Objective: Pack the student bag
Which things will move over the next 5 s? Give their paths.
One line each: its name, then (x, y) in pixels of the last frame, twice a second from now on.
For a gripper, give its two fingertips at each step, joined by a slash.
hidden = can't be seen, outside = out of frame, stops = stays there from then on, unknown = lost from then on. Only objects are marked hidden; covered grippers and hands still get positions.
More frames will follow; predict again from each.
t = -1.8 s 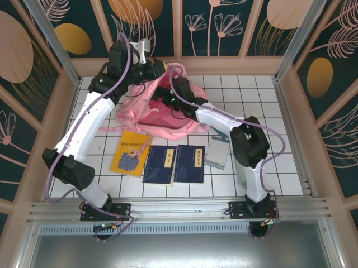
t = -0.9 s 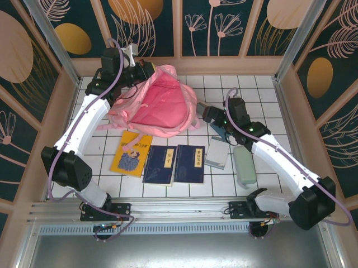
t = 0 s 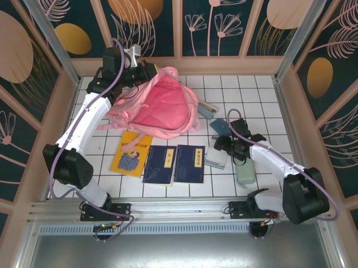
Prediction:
pale green pencil case: (244, 165) (248, 167) (253, 171) (247, 167) (242, 164) (240, 164) (239, 166) (235, 159) (240, 157) (243, 158) (237, 157)
robot's right gripper: (219, 147)/(234, 153) (221, 144)/(235, 151) (246, 150)/(261, 164) (237, 145)/(251, 159) (234, 139)/(251, 150) (229, 152)/(248, 158) (234, 150)/(246, 158) (233, 135)/(241, 148) (233, 132)/(250, 143) (234, 149)/(253, 157) (230, 149)/(244, 160)

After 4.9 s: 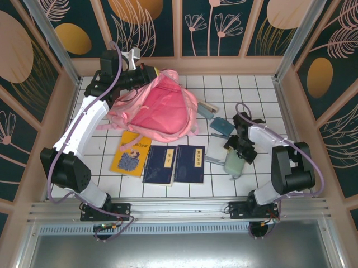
pale green pencil case: (237, 157) (234, 155) (234, 155) (234, 152) (230, 113) (183, 101) (160, 102) (155, 98) (151, 96) stops
robot's left gripper: (157, 72)/(158, 72) (157, 72)/(158, 72) (158, 72)/(158, 72) (158, 72)/(158, 72) (159, 73)/(159, 72) (160, 70)/(160, 70) (160, 69)/(161, 69) (160, 66)/(160, 66) (158, 66)/(159, 66) (147, 62)/(147, 62) (146, 60)/(147, 60)
robot's right gripper: (231, 151)/(246, 161) (226, 144)/(243, 156) (225, 153)/(242, 161) (229, 151)/(241, 157) (223, 112)/(234, 118) (176, 101)/(185, 106) (154, 98)/(162, 106) (147, 85)/(157, 99) (153, 90)/(164, 96) (191, 82)/(205, 85) (214, 92)/(225, 97)

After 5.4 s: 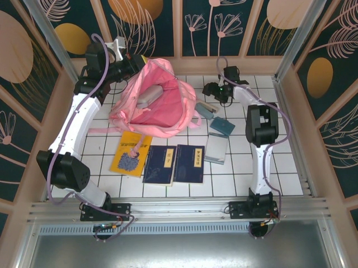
blue and cream stapler: (206, 109) (202, 113) (201, 113) (201, 113) (200, 113) (202, 111) (219, 75) (174, 100) (160, 93) (157, 105) (156, 106)
robot's left gripper: (144, 60)/(145, 59) (145, 60)/(145, 59) (145, 60)/(145, 59) (145, 60)/(145, 59) (145, 61)/(145, 60) (145, 61)/(145, 61) (147, 64)/(147, 64) (153, 69)/(154, 69) (158, 68)/(158, 67) (158, 69)/(159, 69) (152, 67)/(153, 67)
robot's right gripper: (205, 93)/(215, 98) (201, 108)/(210, 114) (204, 92)/(212, 94) (203, 103)/(211, 104) (199, 111)/(203, 112) (206, 112)/(207, 112) (223, 78)/(225, 79) (169, 104)/(170, 104) (165, 93)/(167, 94) (164, 90)/(173, 95) (185, 95)/(194, 95)

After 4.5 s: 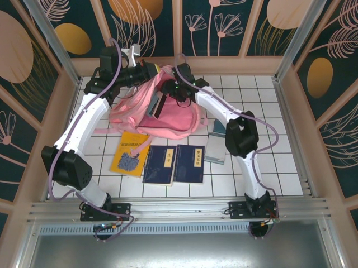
small teal wallet: (224, 127) (224, 127) (224, 127) (225, 128) (227, 129) (232, 131) (230, 130) (230, 130) (230, 131) (230, 131) (232, 128)
robot's left gripper: (158, 69)/(159, 69) (152, 67)/(153, 67) (152, 68)/(153, 68) stops
robot's right gripper: (164, 90)/(173, 95) (186, 96)/(195, 96) (224, 114)/(232, 118) (209, 118)/(216, 122) (214, 115)/(222, 120) (238, 113)/(246, 120) (230, 130)/(237, 137) (230, 114)/(243, 123) (220, 123)/(233, 129) (227, 126)/(228, 126) (231, 120)/(231, 120)

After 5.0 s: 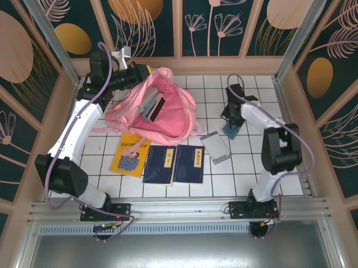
pink backpack: (152, 109) (152, 108) (152, 107) (153, 106) (153, 107) (154, 103) (142, 102) (140, 103) stops
small teal wallet: (232, 128) (190, 102) (158, 108) (149, 101) (151, 100) (158, 100) hidden hidden hidden hidden hidden
robot's left gripper: (151, 70)/(151, 70) (151, 69)/(151, 69) (151, 67)/(151, 67) (152, 67)/(152, 67) (153, 67)/(153, 67) (150, 73)/(150, 73) (140, 77)/(145, 75) (152, 72)/(166, 69) (193, 105)/(205, 106) (201, 125)/(211, 125) (204, 137)/(213, 136)
robot's right gripper: (231, 120)/(231, 121) (198, 90)/(199, 90) (161, 105)/(161, 105) (148, 86)/(159, 92) (171, 95)/(180, 95) (209, 131)/(217, 134) (208, 153)/(208, 153) (215, 154)/(216, 154) (230, 146)/(234, 149) (230, 147)/(237, 155) (226, 145)/(232, 152)

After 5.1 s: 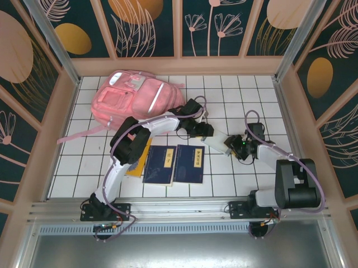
white and grey notepad: (218, 142) (218, 141) (215, 131) (212, 121) (209, 111) (208, 106) (209, 101) (208, 102) (209, 108) (210, 114) (210, 119)
robot's left gripper: (204, 137)/(212, 136) (204, 137)/(211, 137) (198, 132)/(206, 130) (193, 114)/(200, 109) (199, 112)/(202, 108) (199, 106)/(200, 105) (199, 101)/(199, 100) (197, 103)/(198, 101) (157, 87)/(165, 84) (151, 99)/(160, 97) (156, 103)/(162, 101)
robot's right gripper: (226, 144)/(231, 151) (226, 141)/(229, 145) (228, 139)/(228, 139) (227, 117)/(227, 117) (219, 114)/(219, 114) (220, 105)/(228, 115) (217, 105)/(221, 111) (218, 104)/(218, 105) (224, 110)/(225, 111) (223, 116)/(224, 117) (220, 120)/(221, 121)

